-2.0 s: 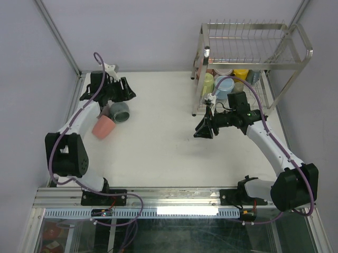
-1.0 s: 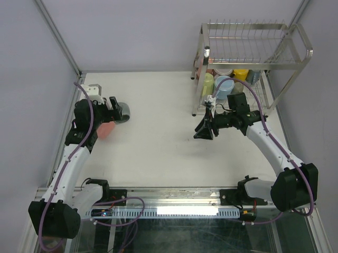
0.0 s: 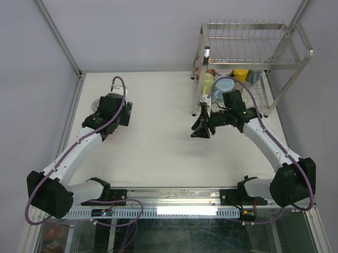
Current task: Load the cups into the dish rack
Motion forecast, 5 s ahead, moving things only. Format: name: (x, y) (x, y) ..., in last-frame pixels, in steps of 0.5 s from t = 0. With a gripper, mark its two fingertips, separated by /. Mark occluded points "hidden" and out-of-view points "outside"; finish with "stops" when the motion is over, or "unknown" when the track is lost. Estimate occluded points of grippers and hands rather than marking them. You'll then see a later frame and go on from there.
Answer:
gray-green mug: hidden (120, 112) (120, 112) (120, 110) hidden (143, 108) (155, 117) (161, 117) (165, 111) (168, 104) (172, 100)
robot's left gripper: (107, 114)/(123, 117) (113, 114)/(127, 123) (115, 110)/(125, 119) (115, 109)/(120, 112) (119, 106)/(120, 107) (127, 100)/(128, 100) (148, 120)/(149, 120) (156, 114)/(157, 114) (162, 102)/(162, 102) (166, 98)/(167, 98) (165, 97)/(166, 97)
robot's right gripper: (191, 135)/(191, 129) (191, 136)/(191, 130) (191, 138)/(192, 131) (192, 138)/(192, 131) (192, 138)/(192, 131) (191, 138)/(191, 131) (190, 137)/(190, 130) (189, 133)/(188, 126) (178, 128)/(176, 121) (171, 120)/(170, 116) (173, 116)/(172, 115)

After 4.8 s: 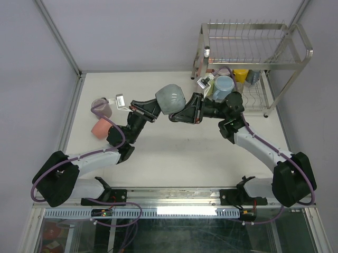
gray-green mug: (171, 100) (175, 102) (182, 110) (202, 117) (227, 115) (243, 106) (250, 97) (255, 90) stops
robot's left gripper: (165, 96)/(165, 96) (157, 101)/(161, 104) (143, 111)/(151, 116) (132, 109)/(148, 113) (122, 113)/(142, 118) (117, 113)/(138, 120) (114, 115)/(135, 121) stops
robot's right gripper: (171, 116)/(171, 115) (177, 117)/(176, 116) (185, 123)/(186, 122) (207, 131)/(208, 129) (235, 127)/(236, 126) (247, 117)/(249, 116) (254, 108)/(256, 107) (257, 100)/(259, 99) (253, 102)/(256, 102) stops

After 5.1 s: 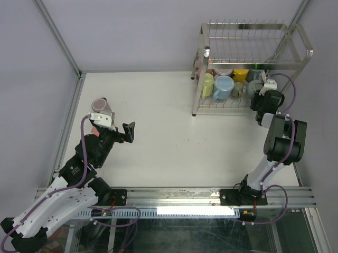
mauve mug with black handle: (102, 108) (102, 108) (102, 108) (102, 108) (102, 108) (102, 108) (102, 108) (102, 108) (102, 108) (108, 107) (127, 104)
robot's left gripper: (113, 116)/(135, 122) (113, 116)/(134, 122) (113, 116)/(134, 122) (113, 117)/(135, 122) (115, 117)/(136, 122) (113, 118)/(130, 120) (94, 114)/(113, 111) (90, 107)/(107, 102) (93, 107)/(109, 103) (98, 107)/(111, 105) (118, 100)/(132, 102)
robot's right gripper: (253, 100)/(255, 101) (254, 96)/(257, 97) (253, 93)/(259, 94) (251, 94)/(258, 94) (237, 110)/(244, 106) (212, 124)/(216, 117) (197, 133)/(199, 126) (198, 136)/(200, 128) stops

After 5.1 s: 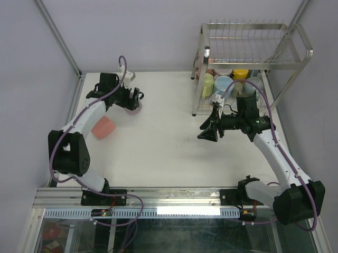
mauve mug with black handle: (133, 104) (161, 130) (173, 141) (175, 142) (175, 142) (175, 142) (175, 142) (175, 142) (174, 142) (177, 143) (178, 124)
robot's left gripper: (126, 100)/(139, 105) (159, 122)/(163, 136) (174, 137)/(174, 152) (177, 131)/(178, 149) (169, 114)/(176, 134) (130, 109)/(146, 121) (123, 109)/(141, 118) stops
robot's right gripper: (198, 136)/(199, 128) (198, 137)/(200, 129) (202, 134)/(204, 125) (201, 134)/(203, 126) (201, 140)/(203, 123) (194, 147)/(194, 131) (186, 147)/(187, 136) (184, 147)/(184, 144) (184, 146)/(184, 145) (186, 148)/(186, 146) (189, 135)/(189, 133)

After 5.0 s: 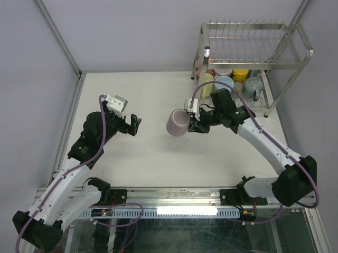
mauve mug with black handle: (178, 123) (198, 68) (212, 52) (225, 37) (231, 29) (224, 34) (221, 36) stops
robot's left gripper: (123, 110)/(141, 119) (122, 110)/(141, 119) (122, 110)/(141, 119) (122, 110)/(141, 119) (123, 111)/(141, 119) (123, 111)/(141, 120) (123, 111)/(141, 120) (122, 110)/(140, 119) (113, 111)/(132, 116) (92, 113)/(95, 111) (89, 122)/(91, 120)
robot's right gripper: (188, 130)/(188, 128) (205, 80)/(206, 78) (239, 46)/(240, 45) (238, 38)/(239, 37) (233, 42)/(234, 41) (232, 42)/(235, 40) (231, 42)/(235, 40) (233, 38)/(243, 30) (232, 49)/(243, 35) (218, 107)/(223, 92) (195, 142)/(195, 129)

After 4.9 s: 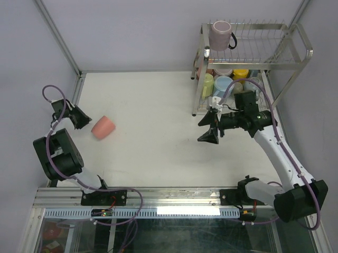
coral pink mug: (104, 128) (113, 132) (123, 141) (124, 141) (124, 141) (125, 141) (142, 142) (168, 150) (175, 139) (176, 137) (177, 137)
robot's left gripper: (88, 121)/(90, 119) (108, 126)/(111, 124) (107, 128)/(118, 123) (101, 130)/(111, 125) (95, 125)/(106, 120) (94, 125)/(105, 120) (103, 117)/(118, 117) (128, 124)/(130, 130) (150, 133)/(150, 141) (165, 126)/(166, 130) (171, 128)/(171, 128)
robot's right gripper: (198, 139)/(198, 125) (175, 150)/(174, 137) (154, 155)/(156, 146) (139, 149)/(142, 142) (128, 143)/(133, 140) (127, 142)/(128, 142) (147, 145)/(147, 145) (179, 157)/(178, 156) (184, 146)/(184, 145) stops

